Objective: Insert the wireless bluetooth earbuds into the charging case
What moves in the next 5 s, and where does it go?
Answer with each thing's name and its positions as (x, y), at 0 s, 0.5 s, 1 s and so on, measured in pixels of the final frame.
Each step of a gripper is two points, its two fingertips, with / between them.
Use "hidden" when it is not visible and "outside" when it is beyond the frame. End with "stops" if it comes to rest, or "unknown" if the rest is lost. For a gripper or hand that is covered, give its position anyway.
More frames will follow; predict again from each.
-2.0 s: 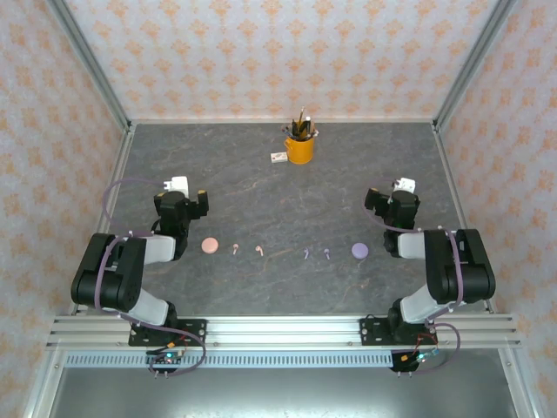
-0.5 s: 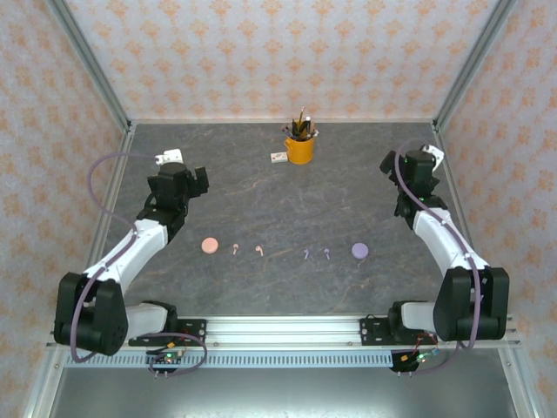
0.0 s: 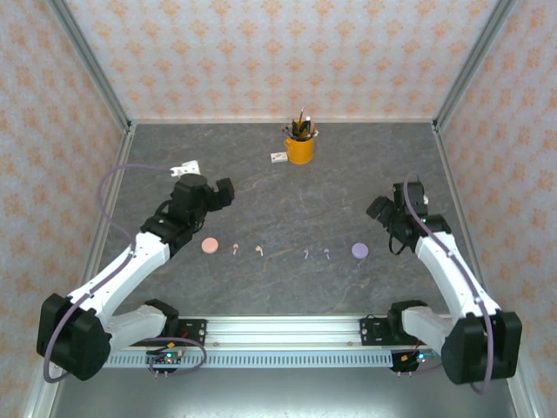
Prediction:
purple charging case: (359, 251) (359, 251) (359, 251) (359, 251) (356, 250) (354, 248) (352, 246) (352, 246) (351, 246) (349, 246) (341, 224)
robot's left gripper: (193, 190)/(224, 183) (242, 197)/(273, 196) (257, 192)/(288, 191) (262, 191)/(292, 190) (263, 191)/(293, 190) (263, 191)/(294, 190) (265, 190)/(295, 190) (265, 190)/(295, 190) (265, 192)/(295, 192) (263, 196)/(292, 196) (270, 204)/(297, 206)
robot's right gripper: (377, 210)/(400, 228) (364, 241)/(385, 261) (356, 240)/(376, 259) (352, 241)/(370, 258) (350, 244)/(364, 252) (346, 242)/(366, 252) (342, 236)/(361, 250) (343, 239)/(361, 252) (345, 242)/(360, 252) (345, 242)/(358, 250) (332, 214)/(343, 223)

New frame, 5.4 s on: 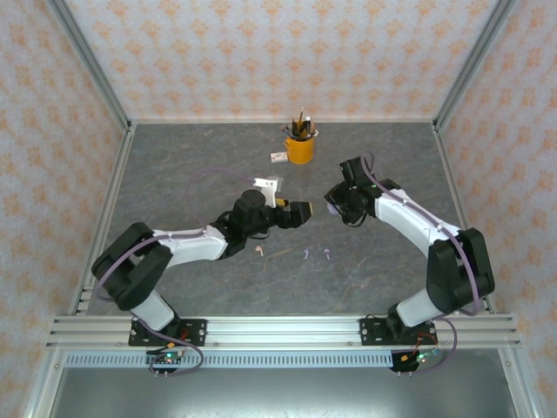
purple charging case: (334, 206) (333, 197) (333, 195) (333, 195) (333, 195) (332, 195) (320, 188) (312, 190) stops
robot's left gripper: (289, 202)/(310, 205) (309, 203)/(325, 204) (321, 201)/(333, 202) (325, 197)/(336, 197) (329, 196)/(335, 196) (331, 196)/(335, 196) (322, 187)/(325, 188) (309, 193)/(312, 195) stops
robot's right gripper: (330, 200)/(340, 211) (329, 189)/(338, 201) (329, 188)/(338, 200) (329, 188)/(338, 200) (329, 188)/(337, 200) (328, 182)/(342, 201) (352, 176)/(368, 194) (333, 193)/(346, 203) (319, 196)/(332, 205) (319, 196)/(332, 205) (330, 191)/(342, 201)

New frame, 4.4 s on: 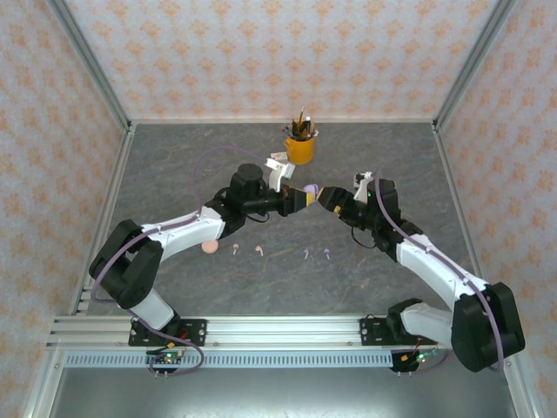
purple charging case: (311, 192) (311, 194) (313, 183) (316, 171) (316, 169) (317, 169) (319, 170) (321, 172) (323, 172) (324, 175) (321, 181)
robot's left gripper: (309, 196)/(312, 197) (310, 197)/(313, 198) (314, 185)/(316, 186) (314, 173)/(316, 174) (315, 172)/(317, 172) (317, 172)/(318, 172) (320, 174)/(321, 174) (321, 175)/(322, 175) (321, 176)/(323, 176) (320, 183)/(328, 184) (296, 168)/(315, 176)
robot's right gripper: (319, 195)/(331, 204) (324, 194)/(337, 204) (334, 186)/(342, 195) (331, 178)/(336, 186) (329, 173)/(333, 181) (326, 172)/(329, 179) (326, 172)/(329, 177) (327, 173)/(328, 175) (329, 176)/(329, 176) (332, 177)/(332, 177) (338, 172)/(338, 172)

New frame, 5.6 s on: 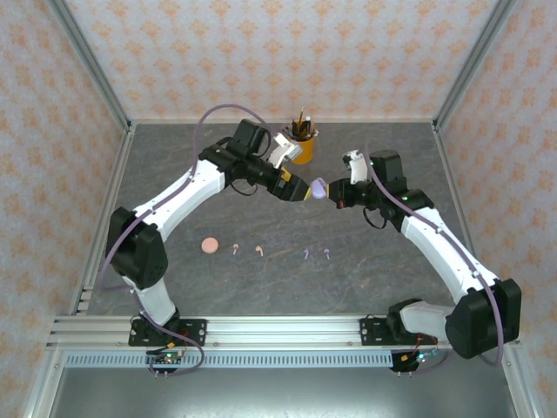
purple charging case: (319, 189) (314, 194) (311, 196) (311, 196) (311, 196) (310, 197) (309, 197) (306, 195) (302, 194) (297, 190) (292, 187)
robot's left gripper: (294, 182)/(310, 193) (300, 187)/(312, 195) (306, 189)/(314, 194) (307, 195)/(312, 199) (307, 197)/(312, 200) (308, 200)/(312, 203) (309, 201)/(312, 203) (309, 202)/(311, 203) (300, 204)/(302, 206) (298, 190)/(302, 193) (288, 183)/(293, 185)
robot's right gripper: (328, 189)/(328, 189) (323, 194)/(323, 193) (320, 196)/(320, 196) (319, 196)/(319, 196) (319, 197)/(319, 196) (318, 197)/(318, 197) (317, 197)/(318, 197) (317, 196)/(329, 193) (334, 198)/(353, 199) (343, 217)/(362, 224) (346, 223)/(364, 230)

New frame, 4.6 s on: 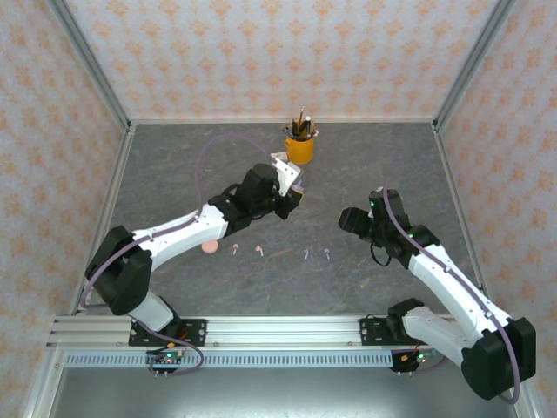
purple charging case: (296, 189) (292, 186) (296, 192) (293, 191) (289, 188) (287, 186) stops
robot's right gripper: (345, 218)/(365, 226) (344, 228)/(362, 234) (334, 242)/(353, 246) (331, 245)/(349, 248) (328, 247)/(345, 250) (324, 248)/(338, 249) (323, 252)/(335, 252) (323, 251)/(331, 251) (324, 251)/(329, 251) (327, 249)/(331, 249) (328, 250)/(336, 251)

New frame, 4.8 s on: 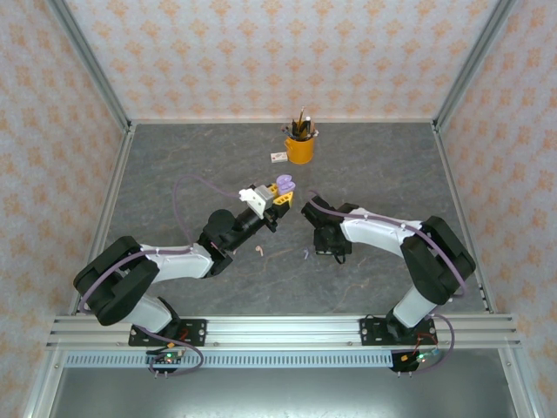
purple charging case: (285, 185) (285, 185) (286, 186) (286, 186) (287, 186) (289, 186) (296, 183) (303, 177) (310, 172) stops
purple earbud: (326, 253) (330, 255) (330, 255) (331, 255) (331, 255) hidden hidden hidden (315, 166) stops
robot's left gripper: (286, 188)/(290, 192) (286, 188)/(291, 192) (287, 189)/(291, 193) (287, 189)/(291, 193) (288, 190)/(292, 195) (290, 190)/(294, 194) (299, 186)/(302, 191) (307, 176)/(311, 182) (313, 174)/(316, 180) stops
robot's right gripper: (328, 249)/(333, 249) (327, 251)/(337, 251) (327, 252)/(336, 252) (328, 252)/(336, 252) (330, 251)/(334, 252) (335, 234)/(340, 234) (340, 179)/(344, 180) (327, 161)/(331, 161) (320, 163)/(323, 162) (317, 166)/(321, 165) (317, 167)/(320, 167)

